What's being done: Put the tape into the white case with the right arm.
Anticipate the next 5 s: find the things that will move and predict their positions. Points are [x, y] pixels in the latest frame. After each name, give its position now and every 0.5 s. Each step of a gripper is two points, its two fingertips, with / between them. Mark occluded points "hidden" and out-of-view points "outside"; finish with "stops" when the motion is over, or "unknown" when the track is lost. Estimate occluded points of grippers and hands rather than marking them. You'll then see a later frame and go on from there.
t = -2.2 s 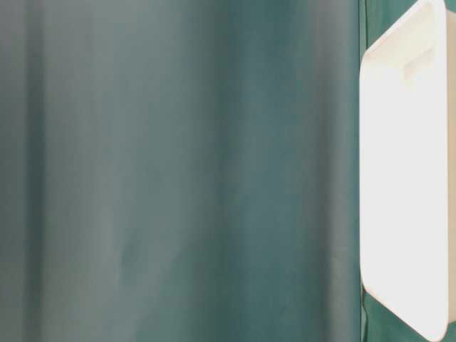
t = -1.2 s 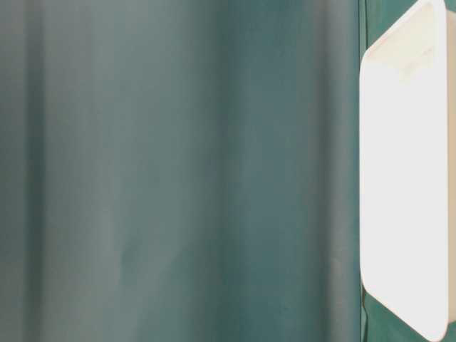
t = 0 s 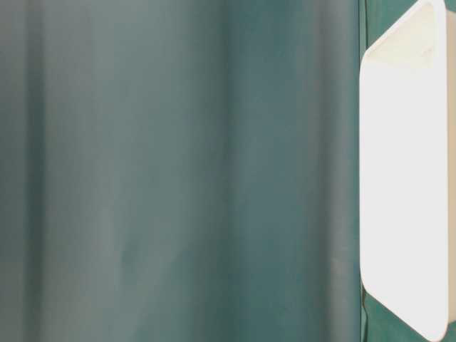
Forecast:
robot's right gripper: outside outside outside outside outside outside outside/[410, 22] outside outside/[447, 0] outside outside

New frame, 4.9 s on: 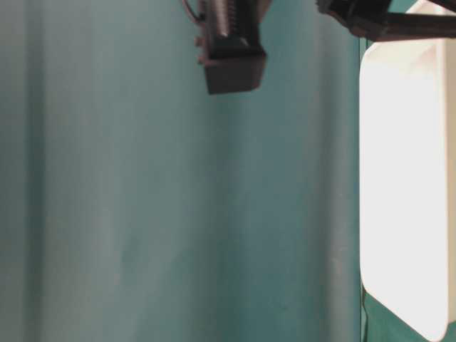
black tape roll: hidden hidden hidden hidden hidden [452, 39] [419, 58] [403, 55] [396, 70] [427, 89] [427, 89]
robot's right gripper: outside outside outside outside outside [446, 13]/[442, 15] [397, 59]/[394, 58] [385, 56]/[382, 54] [379, 70]/[377, 68] [396, 69]/[372, 54] [378, 38]/[356, 27]

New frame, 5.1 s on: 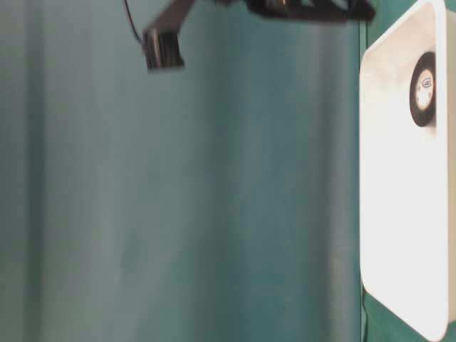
robot's right gripper: [374, 19]/[353, 11] outside outside outside outside outside outside outside outside outside outside

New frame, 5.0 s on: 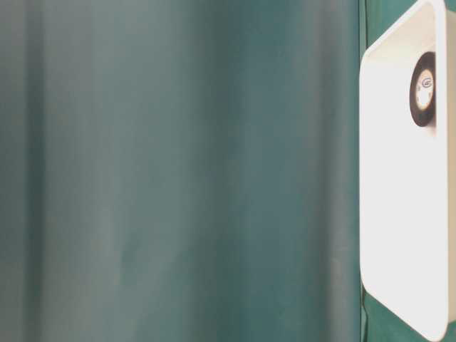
white tape roll: hidden hidden hidden hidden hidden hidden hidden [364, 153] [354, 155] [360, 158] [388, 161]
robot's right gripper: outside outside outside outside outside outside [402, 143]/[396, 142] [343, 151]/[340, 148] [342, 151]/[340, 148] [342, 157]/[340, 154] [355, 147]/[339, 130]

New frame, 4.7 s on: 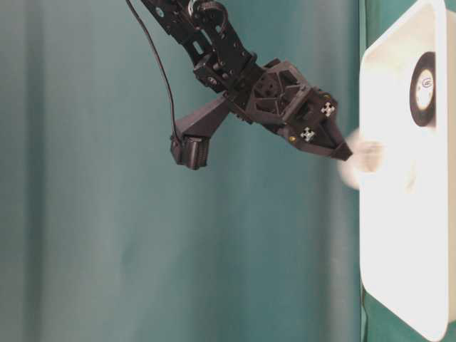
white tape roll: [371, 158] [400, 162] stops
robot's right gripper: [347, 159]/[339, 149] [346, 119]/[331, 105] outside outside outside outside outside outside outside outside outside

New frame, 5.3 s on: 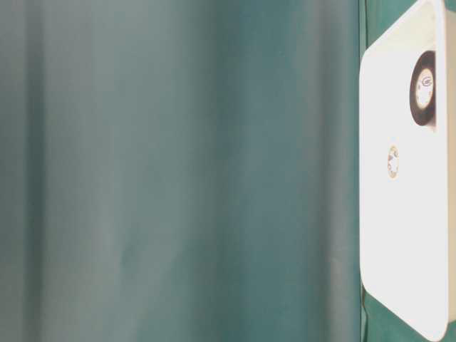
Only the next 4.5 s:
blue tape roll: hidden hidden hidden [451, 15] [453, 89] [454, 146] [424, 153] [379, 153] [406, 160] [423, 167]
robot's right gripper: outside outside outside outside outside outside [449, 134]/[441, 136] [394, 149]/[389, 148] [406, 151]/[400, 150] [421, 154]/[386, 148]

